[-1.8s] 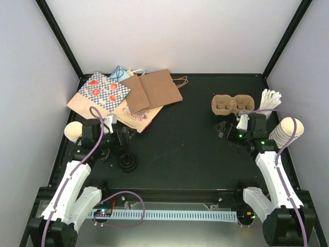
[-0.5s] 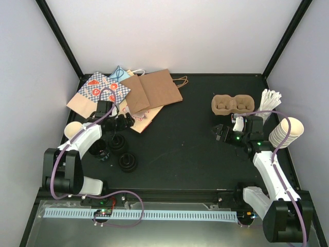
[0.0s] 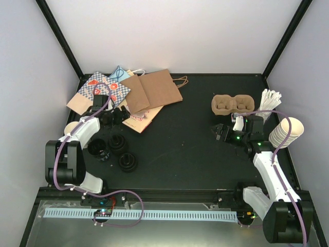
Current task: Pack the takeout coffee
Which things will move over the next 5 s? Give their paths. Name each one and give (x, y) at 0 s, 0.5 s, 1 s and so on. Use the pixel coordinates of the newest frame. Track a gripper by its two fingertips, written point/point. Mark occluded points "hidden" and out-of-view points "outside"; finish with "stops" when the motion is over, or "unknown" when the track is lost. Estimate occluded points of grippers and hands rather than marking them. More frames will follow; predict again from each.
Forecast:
cream and pink Cakes paper bag: (135, 109) (135, 109) (135, 109) (135, 109) (135, 109) (135, 109) (134, 108) (126, 100) (112, 90) (97, 79) (125, 59)
robot's left gripper: (115, 123)/(129, 114) (130, 124)/(143, 114) (135, 136)/(146, 122) (135, 140)/(146, 126) (136, 141)/(146, 127) (136, 139)/(146, 126) (138, 130)/(143, 122) (136, 114)/(136, 114) (118, 104)/(118, 103) (101, 94)/(101, 94) (118, 77)/(118, 77)

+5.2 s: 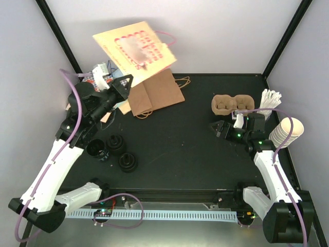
cream and pink Cakes paper bag: (135, 52) (158, 95) (167, 118) (168, 130) (168, 135) (169, 138) (169, 138) (169, 138) (169, 140) (169, 143) (179, 137)
robot's left gripper: (131, 76)/(131, 76) (156, 110)/(156, 110) (152, 130)/(152, 130) (149, 140)/(149, 140) (148, 142)/(148, 142) (147, 146)/(147, 146) (146, 146)/(146, 146) (146, 147)/(146, 147) (146, 148)/(146, 148) (139, 145)/(149, 146) (157, 139)/(167, 144)
robot's right gripper: (209, 125)/(221, 130) (213, 123)/(227, 128) (213, 125)/(226, 131) (209, 132)/(222, 137) (212, 133)/(225, 139) (214, 137)/(223, 142) (209, 146)/(218, 150) (206, 150)/(213, 153) (206, 150)/(208, 151) (210, 138)/(210, 138) (210, 122)/(210, 122)

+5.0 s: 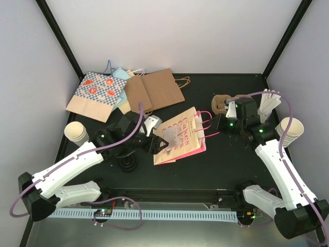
robot's left gripper: (158, 139)/(168, 144) (185, 129)/(194, 137) (191, 127)/(199, 137) (187, 127)/(196, 140) (195, 128)/(202, 138) (200, 123)/(204, 128) (197, 124)/(197, 124) (184, 124)/(184, 124) (177, 121)/(177, 121) (171, 112)/(171, 112) (175, 109)/(175, 109)
robot's right gripper: (210, 122)/(210, 122) (208, 123)/(208, 123) (208, 123)/(208, 123) (208, 123)/(208, 123) (208, 122)/(208, 122) (207, 122)/(207, 122) (211, 112)/(220, 113) (216, 116)/(226, 117) (218, 114)/(230, 114) (216, 126)/(227, 128) (194, 141)/(200, 146)

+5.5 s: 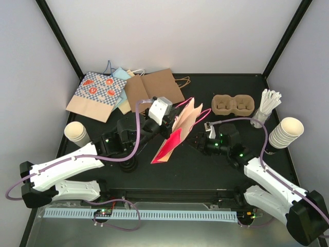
cream and pink Cakes paper bag: (177, 132) (181, 132) (182, 131) (176, 129) (169, 127) (160, 126) (149, 128) (156, 133) (166, 139) (165, 143) (164, 147)
robot's left gripper: (178, 108)/(178, 108) (180, 107)/(180, 108) (181, 105)/(181, 106) (156, 95)/(156, 95) (132, 96)/(132, 96) (132, 96)/(133, 96) (148, 101)/(148, 101) (150, 104)/(150, 104) (154, 109)/(154, 109) (156, 115)/(156, 115) (159, 117)/(159, 117)
robot's right gripper: (185, 140)/(189, 144) (181, 141)/(184, 145) (182, 143)/(182, 143) (185, 145)/(185, 145) (187, 144)/(187, 144) (189, 145)/(190, 145) (189, 147)/(195, 148) (194, 134)/(203, 133) (203, 122)/(218, 119) (202, 121)/(218, 117) (201, 107)/(218, 100)

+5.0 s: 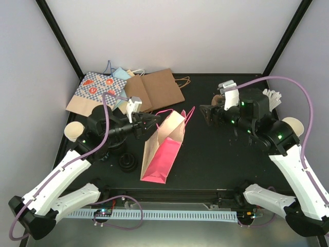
cream and pink Cakes paper bag: (163, 147) (166, 146) (169, 146) (174, 143) (170, 146) (165, 149) stops
robot's left gripper: (159, 117)/(159, 118) (163, 119)/(163, 119) (169, 114)/(169, 114) (174, 106)/(174, 106) (161, 116)/(168, 120) (136, 114)/(150, 123) (140, 115)/(151, 127) (168, 129)/(178, 147) (179, 128)/(192, 146) (186, 131)/(198, 146) (186, 130)/(194, 139)
robot's right gripper: (201, 107)/(218, 100) (203, 108)/(220, 100) (211, 111)/(229, 104) (218, 109)/(238, 105) (216, 111)/(236, 107) (212, 115)/(231, 110) (210, 120)/(228, 116) (209, 121)/(229, 119) (210, 130)/(231, 129) (208, 133)/(228, 135) (209, 132)/(228, 135)

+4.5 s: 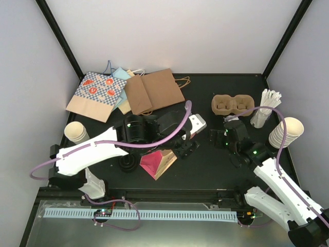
cream and pink Cakes paper bag: (166, 150) (166, 150) (167, 150) (170, 153) (167, 150) (166, 147) (165, 146) (164, 145) (163, 144) (160, 140) (157, 136)
robot's left gripper: (186, 131)/(198, 146) (187, 131)/(194, 138) (188, 133)/(188, 133) (179, 124)/(179, 124) (175, 120)/(175, 121) (172, 117)/(173, 117) (171, 116)/(171, 116) (169, 114)/(170, 114) (167, 113)/(167, 113) (147, 99)/(147, 99) (150, 102)/(150, 102)
robot's right gripper: (208, 133)/(228, 135) (209, 132)/(228, 135) (203, 136)/(221, 138) (195, 148)/(209, 149) (196, 149)/(204, 150) (196, 151)/(201, 152) (196, 150)/(199, 151) (195, 149)/(197, 150) (194, 147)/(194, 147) (195, 148)/(195, 148) (196, 147)/(198, 147)

